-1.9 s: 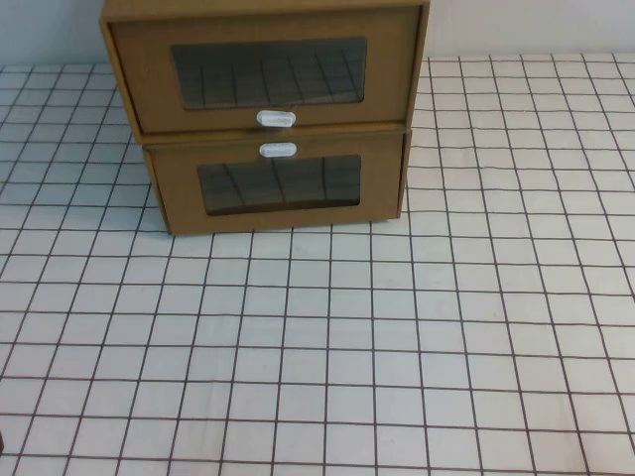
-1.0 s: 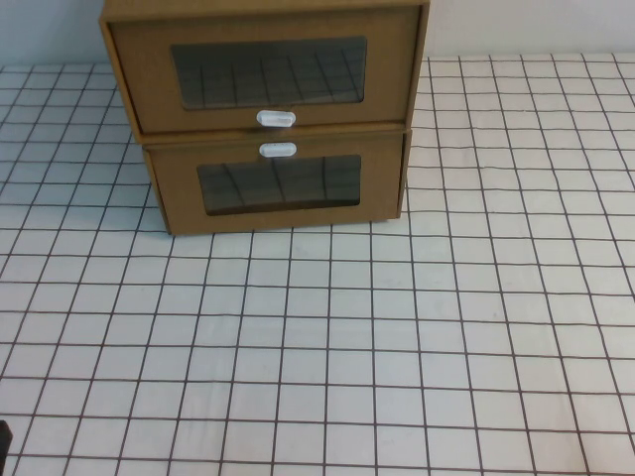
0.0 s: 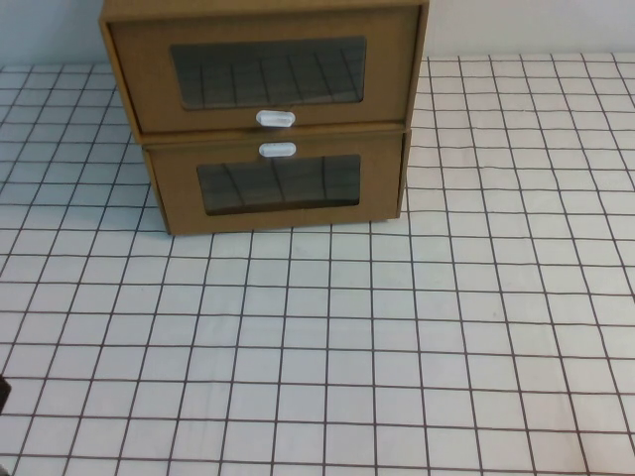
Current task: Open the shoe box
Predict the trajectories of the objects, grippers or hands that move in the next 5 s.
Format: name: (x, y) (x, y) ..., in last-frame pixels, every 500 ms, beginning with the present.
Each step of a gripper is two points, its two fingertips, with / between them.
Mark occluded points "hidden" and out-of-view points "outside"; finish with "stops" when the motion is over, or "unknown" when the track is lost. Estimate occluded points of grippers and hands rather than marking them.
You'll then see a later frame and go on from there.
brown cardboard shoe box drawer with window: (268, 59) (268, 59) (268, 59) (268, 59) (268, 59) (268, 59) (268, 59) (269, 62) (271, 69) stops
left gripper: (0, 377)/(8, 385) outside outside outside (196, 0)/(205, 0) (196, 1)/(206, 1) (195, 2)/(207, 2) (195, 3)/(208, 4) (195, 10)/(208, 10) stops
right gripper: outside outside outside outside outside outside (466, 271)/(460, 255) (356, 240)/(378, 214) (274, 177)/(312, 151) (265, 140)/(299, 123) (264, 134)/(293, 121)

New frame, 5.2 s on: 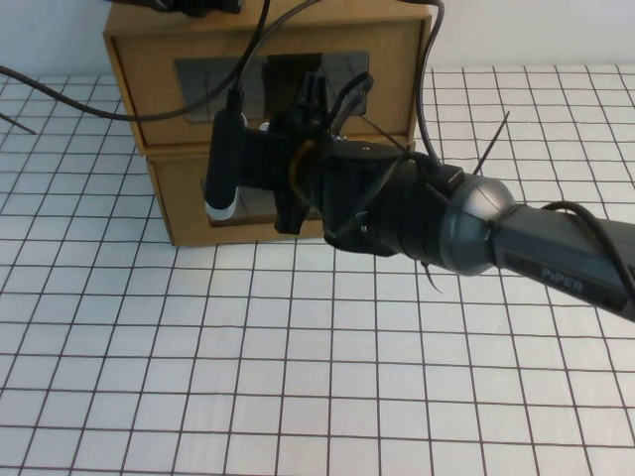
brown cardboard shoe box drawer with window: (271, 73) (267, 73) (269, 85) (280, 117) (290, 149) (295, 162) stops
left gripper: (192, 14)/(206, 14) (191, 14)/(205, 14) (190, 14)/(204, 14) outside outside outside outside outside outside outside (32, 410)/(48, 416)
right gripper: (264, 134)/(292, 122) (265, 131)/(285, 125) (270, 154)/(288, 152) (282, 215)/(304, 213) (295, 276)/(320, 275) (379, 250)/(414, 253) (598, 250)/(583, 223) outside outside outside outside

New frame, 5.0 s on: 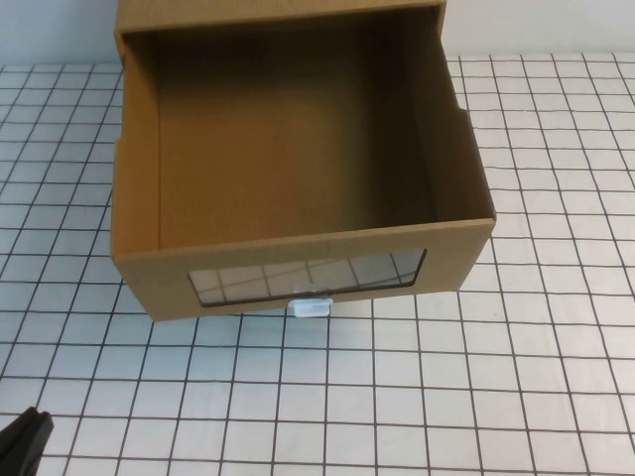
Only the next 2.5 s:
left gripper: (32, 410)/(48, 416) (33, 410)/(49, 416) (34, 410)/(49, 416) (27, 409)/(42, 415) (18, 408)/(34, 414) (9, 407)/(25, 412)

